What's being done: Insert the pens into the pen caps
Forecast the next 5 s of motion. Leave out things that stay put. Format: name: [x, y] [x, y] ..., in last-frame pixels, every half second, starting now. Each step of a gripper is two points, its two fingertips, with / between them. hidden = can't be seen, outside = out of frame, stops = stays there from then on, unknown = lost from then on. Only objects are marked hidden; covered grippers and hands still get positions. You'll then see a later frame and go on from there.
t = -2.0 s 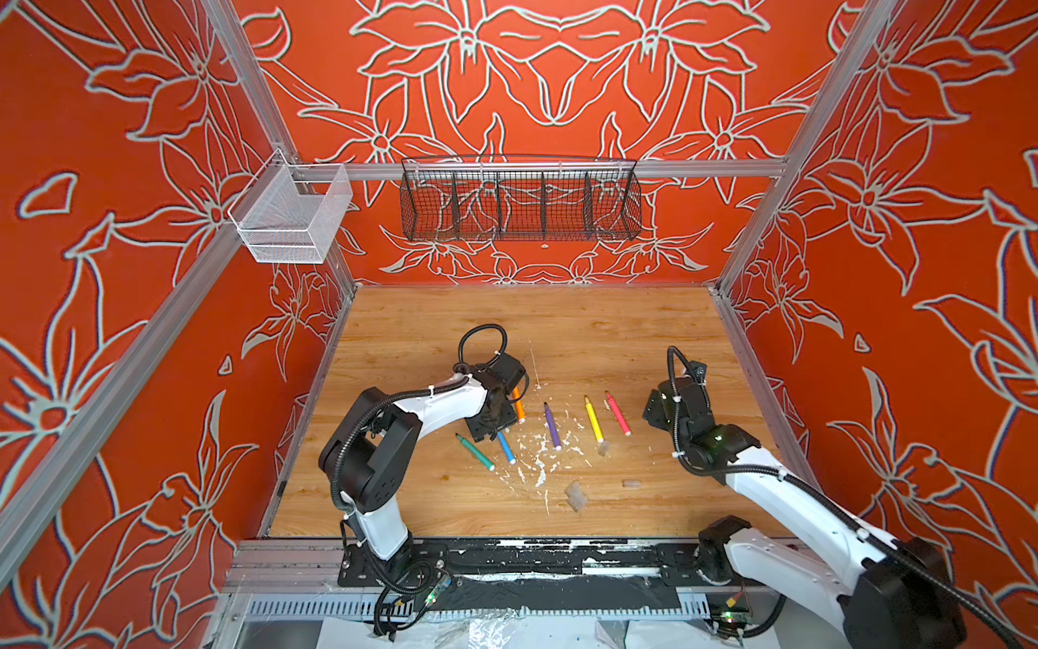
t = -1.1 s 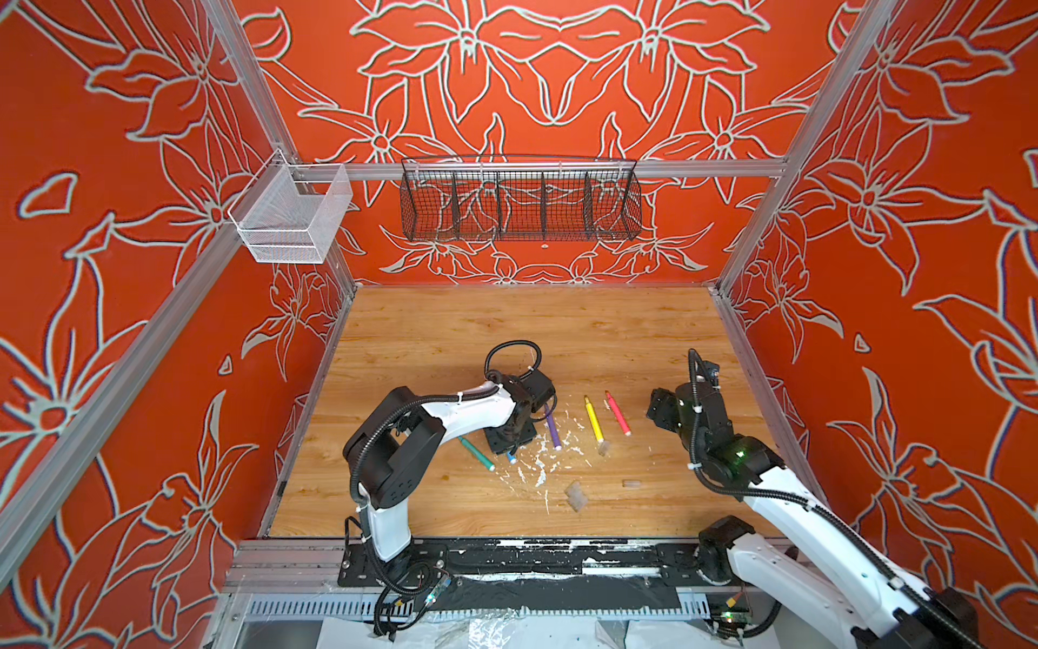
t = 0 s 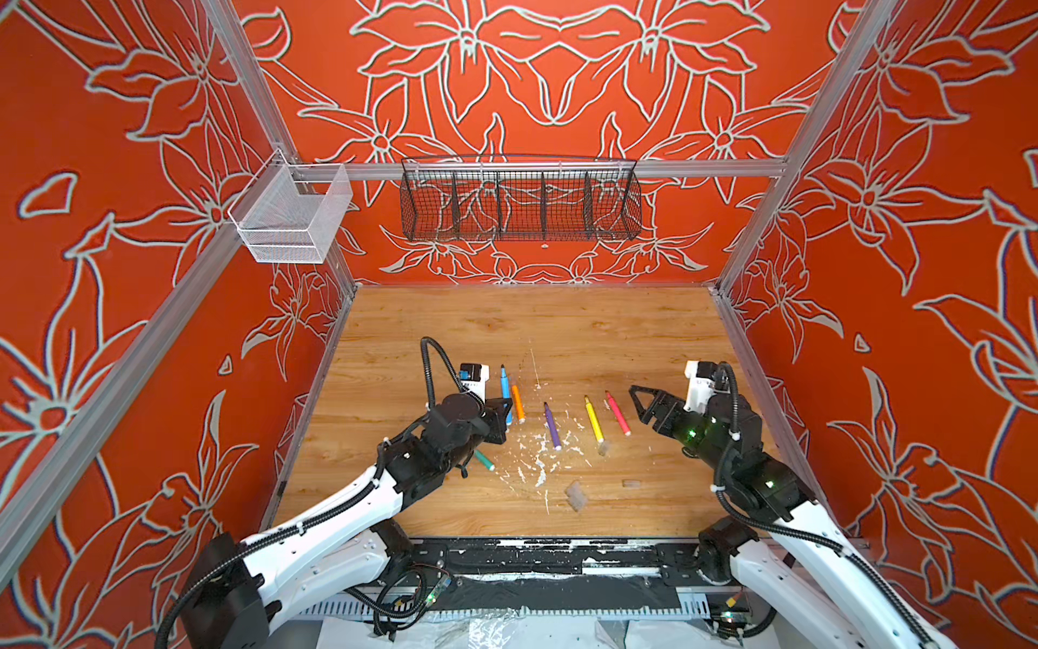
blue pen: [506, 394] [533, 400] [559, 406] [574, 413] [581, 415] [577, 415] [571, 414] [555, 407] [543, 401] [547, 403] [549, 406]
robot's left gripper: [506, 400]/[509, 401] [548, 401]/[551, 403] [558, 411]/[561, 413] [574, 421]/[576, 423] [579, 423]/[582, 426] [577, 421]/[586, 432] [576, 423]/[583, 431] [569, 419]/[573, 423] [554, 406]/[559, 410] [558, 409]/[562, 412] [560, 414]/[564, 417]
robot's right gripper: [630, 389]/[652, 399] [581, 407]/[601, 408] [569, 408]/[586, 407] [565, 408]/[576, 407] [574, 402]/[580, 402] [571, 403]/[575, 402] [559, 405]/[562, 405] [567, 407]/[582, 405] [591, 435]/[613, 434] [600, 440]/[622, 441] [592, 444]/[609, 445]

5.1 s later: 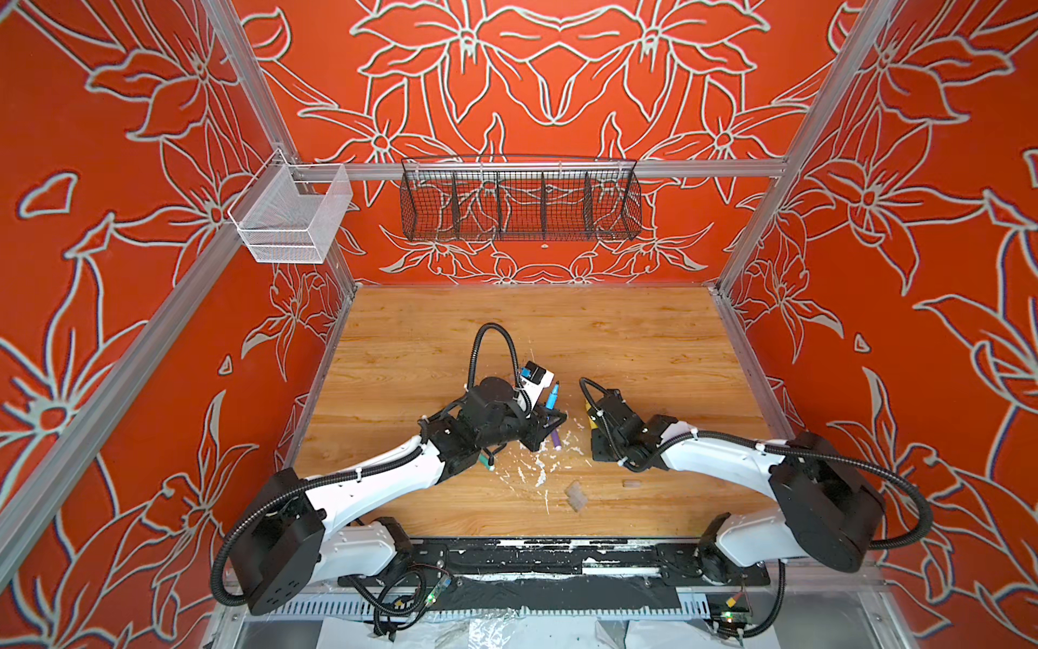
blue pen: [550, 407] [550, 407] [550, 407] [554, 411] [559, 415] [565, 420] [573, 426] [577, 428] [577, 426] [574, 425] [563, 425]
clear pen cap: hidden hidden hidden hidden hidden [596, 387] [586, 388] [586, 389] [589, 389] [587, 390] [573, 398]
robot's left gripper: [560, 414]/[564, 417] [560, 414]/[564, 417] [561, 414]/[565, 417] [557, 412]/[561, 416] [563, 419]/[567, 423] [576, 429]/[579, 434] [588, 439]/[591, 444] [590, 440]/[593, 444] [589, 436]/[592, 441] [588, 434]/[591, 439] [576, 434]/[580, 437]
robot's right gripper: [595, 445]/[611, 445] [603, 446]/[612, 446] [605, 444]/[611, 444] [611, 429]/[617, 430] [608, 373]/[613, 373] [591, 384]/[594, 385] [585, 383]/[588, 384] [586, 385]/[589, 385] [587, 386]/[589, 386] [587, 388]/[589, 388] [569, 393]/[573, 394]

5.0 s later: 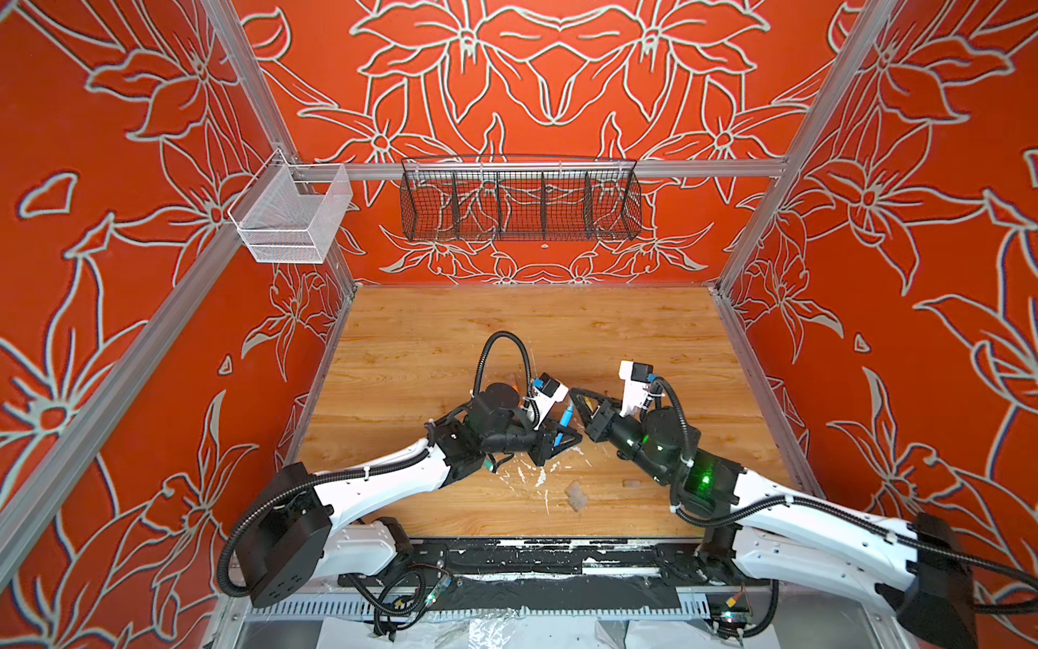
blue pen: [563, 425] [545, 428] [537, 417] [551, 423] [564, 430] [568, 435] [560, 425] [553, 412] hidden hidden hidden
clear pen cap: [573, 398] [555, 399] [545, 388] [562, 398] [577, 408] [582, 415] hidden hidden hidden hidden hidden
robot's left gripper: [576, 434]/[580, 437] [559, 436]/[562, 439] [556, 422]/[559, 425] [575, 435]/[578, 440] [579, 441]/[582, 446] [581, 446]/[584, 453] [565, 430]/[569, 435] [563, 414]/[566, 419] [564, 408]/[567, 412] [481, 387]/[487, 386] [489, 397]/[495, 396]
robot's right gripper: [569, 393]/[573, 394] [547, 400]/[550, 400] [543, 413]/[551, 411] [576, 408]/[588, 404] [573, 411]/[583, 407] [574, 407]/[580, 405] [557, 399]/[562, 399] [553, 385]/[557, 384] [558, 378]/[564, 378] [580, 397]/[609, 387] [597, 392]/[630, 386]

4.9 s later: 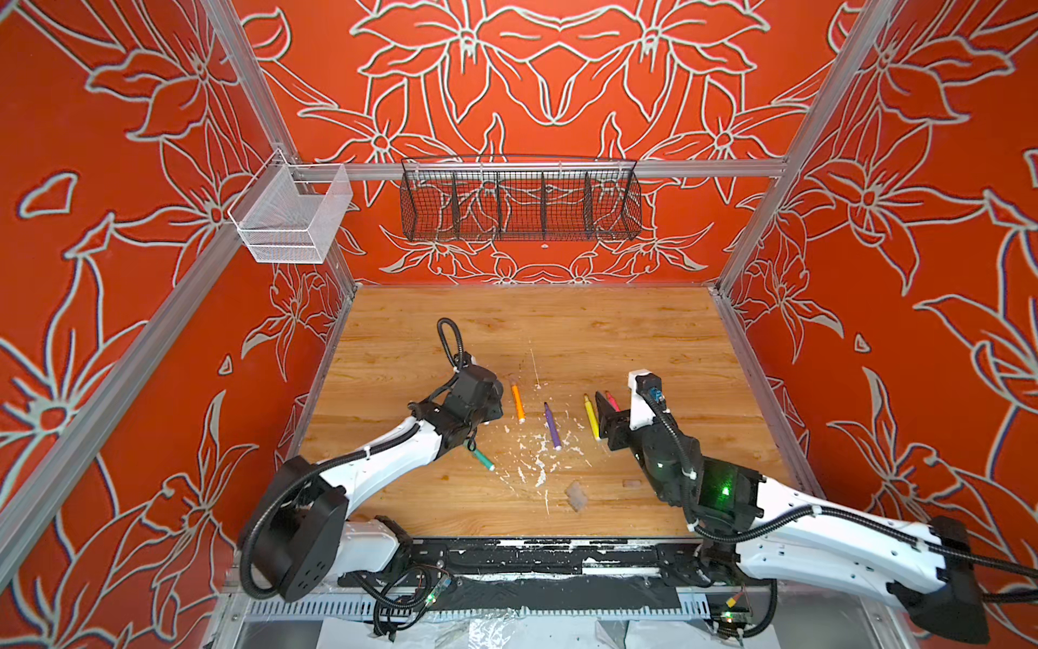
robot's left gripper: [485, 397]/[491, 396] [499, 410]/[504, 408] [503, 410]/[509, 408] [498, 412]/[511, 409] [487, 397]/[498, 393] [453, 451]/[465, 445] [456, 473]/[467, 467] [465, 471]/[477, 464] [474, 460]/[486, 453] stops

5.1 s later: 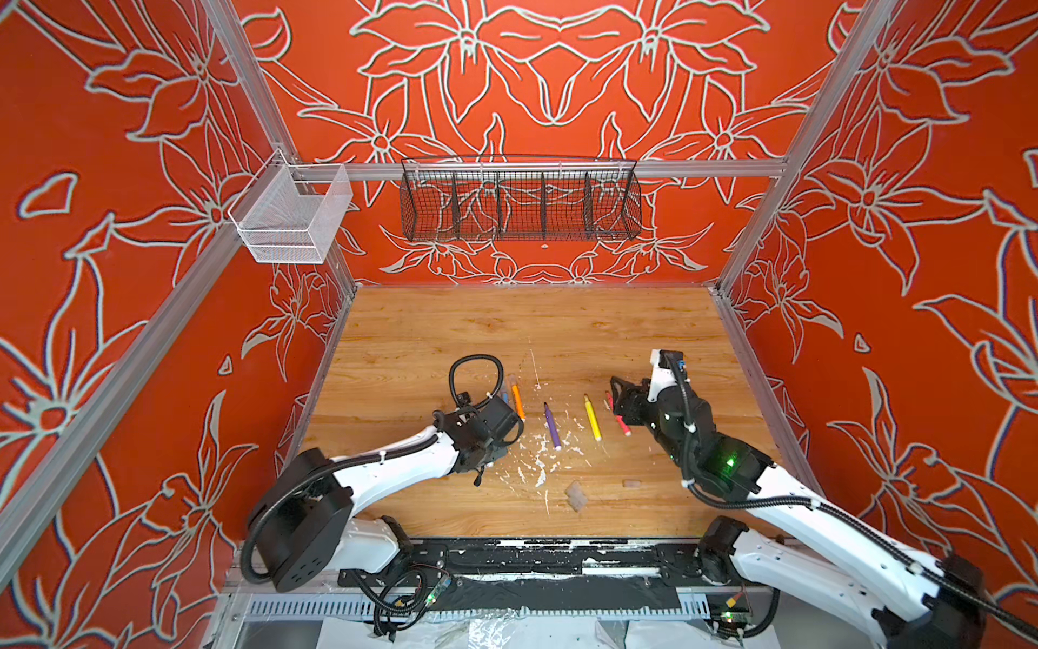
green pen: hidden [539, 389] [550, 392] [567, 406] [572, 413] [564, 408] [551, 402] [534, 393] [521, 386] stops
robot's left gripper: [483, 447]/[487, 445] [526, 377]/[530, 377] [548, 395]/[552, 397] [564, 411]/[568, 414] [569, 415]/[572, 418] [565, 414]/[575, 422] [556, 410]/[560, 413] [528, 393]/[533, 394] stops
robot's right gripper: [612, 379]/[641, 380] [599, 394]/[620, 398] [580, 393]/[597, 395] [571, 393]/[584, 393] [566, 402]/[570, 403] [558, 405]/[562, 405] [554, 406]/[565, 405] [586, 415]/[601, 415] [613, 478]/[632, 480] [610, 492]/[634, 493] [608, 487]/[635, 488]

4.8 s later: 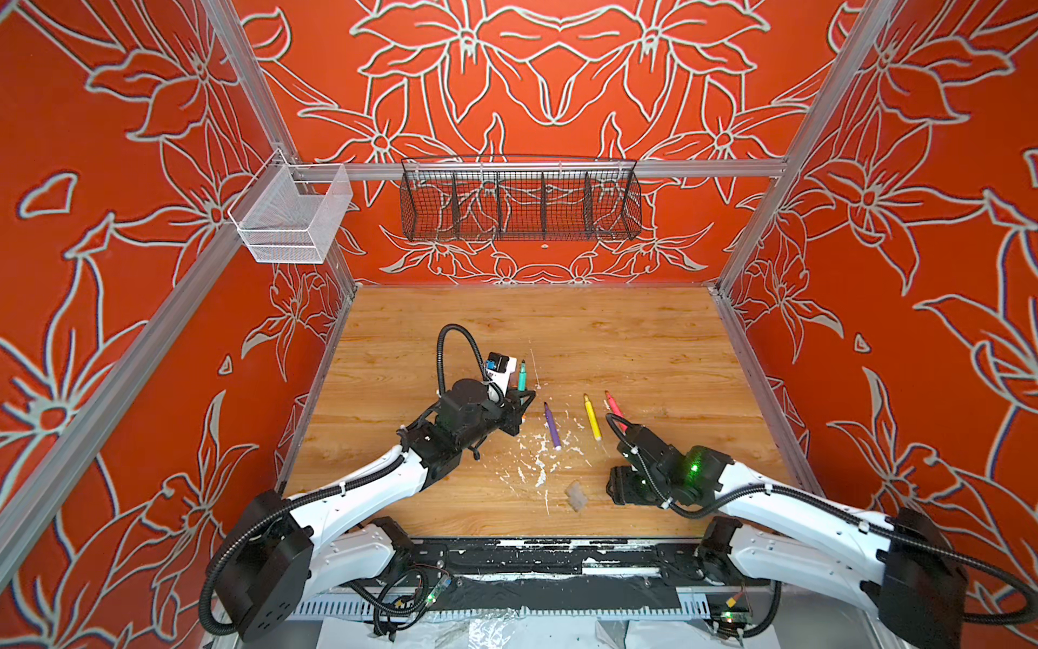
green pen: [522, 386] [522, 386] [522, 386] [522, 386] [523, 387] [529, 389] [537, 394] stops
clear pen cap: hidden hidden hidden hidden hidden hidden [587, 385] [558, 355] [544, 357] [541, 362] [541, 369]
robot's left gripper: [529, 392]/[533, 394] [529, 392]/[534, 394] [529, 392]/[534, 394] [529, 392]/[534, 395] [529, 393]/[534, 395] [532, 394]/[537, 397] [546, 402]/[550, 405] stops
robot's right gripper: [608, 490]/[635, 491] [608, 486]/[636, 487] [611, 479]/[632, 479] [619, 477]/[629, 477] [621, 477]/[627, 478] [619, 426]/[625, 428] [588, 382]/[593, 383] [557, 355]/[562, 356] [544, 355]/[548, 356] [539, 359]/[544, 359] [538, 367]/[542, 367]

